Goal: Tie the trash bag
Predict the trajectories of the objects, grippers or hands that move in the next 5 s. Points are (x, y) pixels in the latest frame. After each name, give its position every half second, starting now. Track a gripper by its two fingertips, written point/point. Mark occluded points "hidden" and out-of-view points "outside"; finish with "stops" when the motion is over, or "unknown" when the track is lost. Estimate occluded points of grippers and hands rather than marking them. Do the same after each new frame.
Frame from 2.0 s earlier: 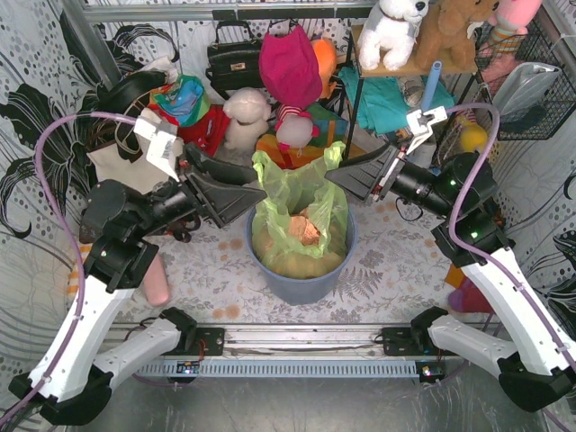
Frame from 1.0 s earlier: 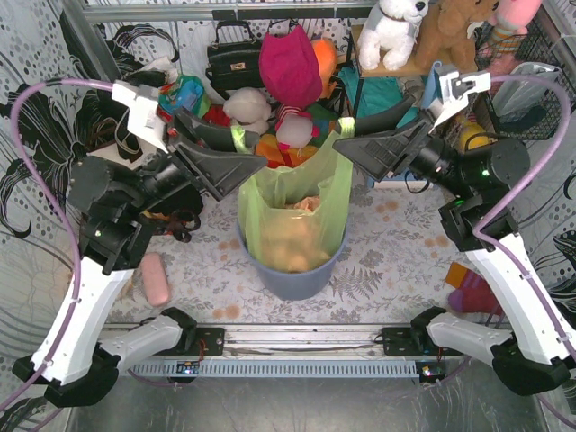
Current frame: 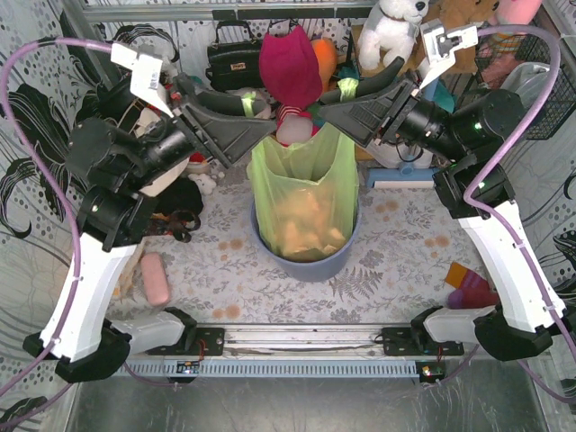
green plastic trash bag: (305, 186) (314, 181) (319, 181) (319, 181) (308, 179) (296, 176) (295, 172) (300, 169) (307, 167) (320, 175) (323, 175)
blue trash bin: (306, 223) (317, 220) (320, 220) (320, 220) (307, 219) (294, 218) (295, 214) (300, 210) (306, 212) (316, 213) (316, 213)
robot's left gripper: (261, 102)/(272, 121) (260, 107)/(278, 117) (275, 110)/(287, 124) (296, 129)/(300, 141) (282, 80)/(285, 95) (274, 106)/(283, 115) (261, 88)/(271, 101) (270, 108)/(280, 115) (261, 71)/(267, 86) (265, 135)/(270, 145) (315, 142)/(321, 156)
robot's right gripper: (320, 107)/(323, 95) (319, 126)/(328, 119) (320, 123)/(333, 116) (328, 129)/(342, 119) (321, 91)/(331, 82) (316, 120)/(326, 113) (308, 85)/(315, 76) (310, 116)/(318, 110) (315, 80)/(323, 71) (309, 102)/(318, 97) (333, 103)/(342, 97)

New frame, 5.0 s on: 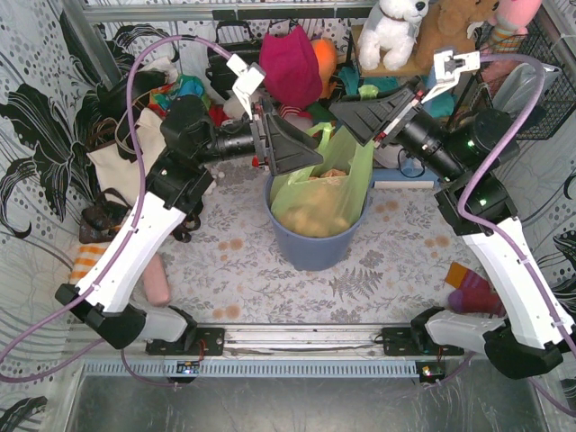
green plastic trash bag: (323, 175) (324, 175) (324, 175) (322, 175) (323, 176) (321, 175) (311, 171) (308, 165) (311, 162) (316, 167) (318, 170)
robot's left gripper: (315, 141)/(321, 156) (324, 134)/(331, 148) (307, 103)/(306, 123) (285, 116)/(294, 131) (301, 130)/(307, 140) (312, 115)/(313, 119) (264, 97)/(265, 99) (235, 86)/(238, 88) (262, 74)/(262, 78) (261, 96)/(266, 110) (234, 114)/(251, 126)
robot's right gripper: (333, 103)/(342, 97) (336, 108)/(346, 102) (337, 106)/(347, 100) (345, 111)/(355, 107) (344, 114)/(354, 110) (347, 115)/(351, 114) (336, 110)/(336, 110) (314, 106)/(314, 106) (327, 66)/(328, 65) (337, 92)/(356, 87) (377, 112)/(404, 110)

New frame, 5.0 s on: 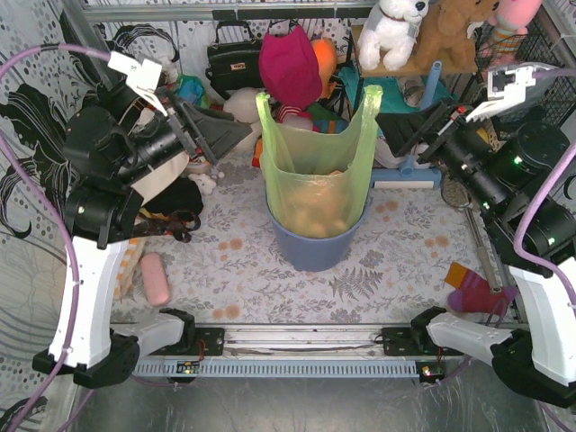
green plastic trash bag: (318, 170) (318, 171) (319, 171) (319, 171) (311, 170) (296, 172) (288, 176) stops
blue trash bin: (316, 213) (316, 213) (316, 213) (316, 213) (311, 213) (297, 213) (290, 217) stops
robot's left gripper: (231, 116)/(249, 127) (233, 172)/(250, 171) (253, 196)/(265, 195) (261, 198)/(269, 197) (261, 198)/(264, 198) (243, 198)/(246, 198) (227, 185)/(237, 185) (203, 150)/(220, 154) (245, 180)/(248, 200) (304, 202)/(307, 224) (331, 203)/(342, 226)
robot's right gripper: (380, 114)/(407, 113) (395, 171)/(418, 175) (368, 200)/(381, 201) (364, 197)/(369, 198) (362, 195)/(362, 195) (342, 194)/(342, 194) (339, 198)/(348, 199) (363, 144)/(380, 143) (363, 120)/(383, 115) (343, 95)/(365, 81) (349, 94)/(364, 78)

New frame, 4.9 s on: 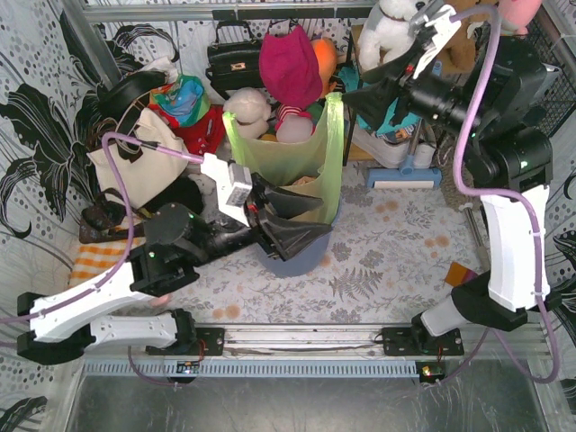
robot's left gripper: (324, 204)/(333, 227) (334, 182)/(352, 199) (325, 160)/(347, 174) (324, 151)/(346, 164) (321, 127)/(343, 139) (313, 104)/(340, 125) (318, 97)/(345, 127) (331, 91)/(354, 116) (333, 100)/(347, 115) (336, 107)/(341, 112) (339, 110)/(341, 112)
robot's right gripper: (343, 95)/(360, 77) (344, 98)/(350, 82) (337, 92)/(341, 86) (336, 100)/(338, 96) (338, 94)/(338, 94) (340, 98)/(340, 98) (339, 105)/(339, 105) (340, 108)/(340, 108) (341, 107)/(341, 107) (342, 106)/(342, 106) (346, 103)/(347, 98)

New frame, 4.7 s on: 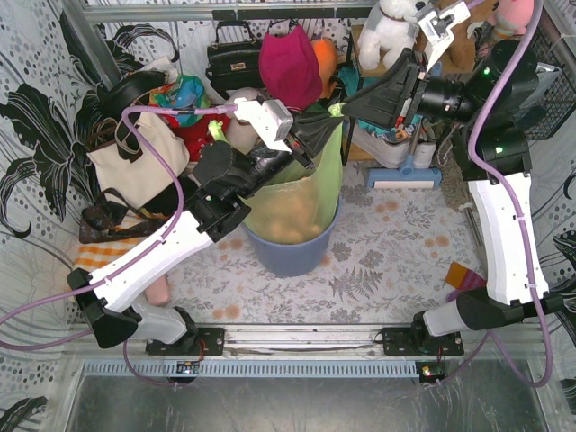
green plastic trash bag: (285, 180) (285, 180) (286, 180) (286, 180) (287, 180) (288, 180) (288, 179) (288, 180) (291, 188) (290, 191) (290, 193)
robot's left gripper: (338, 109)/(341, 112) (339, 110)/(341, 112) (339, 110)/(341, 113) (339, 110)/(341, 113) (339, 110)/(342, 113) (333, 101)/(346, 115) (336, 100)/(344, 109) (342, 107)/(342, 107) (346, 139)/(346, 139) (341, 156)/(341, 156) (342, 159)/(342, 159)
robot's right gripper: (343, 106)/(344, 101) (345, 102)/(346, 97) (343, 98)/(343, 98) (346, 95)/(347, 91) (342, 102)/(342, 100) (343, 99)/(343, 99) (344, 100)/(344, 100) (344, 99)/(344, 98) (317, 101)/(319, 87) (262, 117)/(263, 92) (241, 128)/(232, 99)

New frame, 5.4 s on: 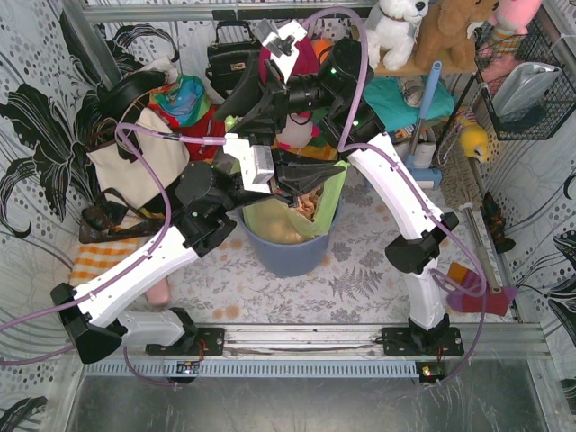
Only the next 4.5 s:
robot's left gripper: (343, 163)/(343, 163) (342, 164)/(342, 164) (342, 165)/(342, 165) (342, 165)/(342, 165) (342, 165)/(342, 165) (341, 165)/(341, 165) (340, 165)/(340, 165) (327, 151)/(327, 151) (314, 145)/(314, 145) (307, 142)/(307, 142)
robot's right gripper: (223, 136)/(215, 116) (222, 134)/(216, 119) (226, 135)/(221, 119) (228, 138)/(222, 120) (231, 135)/(227, 121) (230, 135)/(227, 125) (227, 122)/(227, 122) (252, 95)/(252, 95) (297, 115)/(297, 115) (319, 144)/(319, 144)

